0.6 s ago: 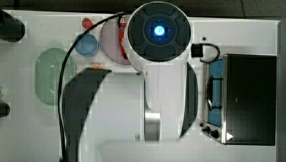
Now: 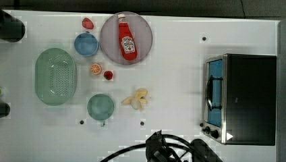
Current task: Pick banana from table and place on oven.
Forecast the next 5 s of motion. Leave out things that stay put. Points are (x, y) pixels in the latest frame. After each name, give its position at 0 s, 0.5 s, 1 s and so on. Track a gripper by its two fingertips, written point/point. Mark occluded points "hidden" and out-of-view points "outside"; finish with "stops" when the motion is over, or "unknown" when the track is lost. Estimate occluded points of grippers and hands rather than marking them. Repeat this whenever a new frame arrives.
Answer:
peeled yellow banana: (136, 99) (136, 99) (136, 99) hidden hidden hidden (136, 99) (136, 98) hidden hidden (182, 92)
gripper: outside/(159, 140) (165, 119)/(144, 98) (155, 114)/(139, 100) (154, 102)/(140, 89) (148, 110)/(136, 97) (141, 107)/(132, 97) (141, 98)/(136, 93) (142, 92)/(136, 86) (150, 89)/(143, 81) (163, 91)/(156, 81) (226, 92)/(218, 82)

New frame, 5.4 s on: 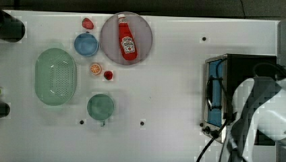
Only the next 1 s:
peeled yellow banana: hidden (254, 110) (253, 97)
gripper: (255, 108)/(247, 101) (275, 114)/(264, 104) (282, 115)/(261, 98)

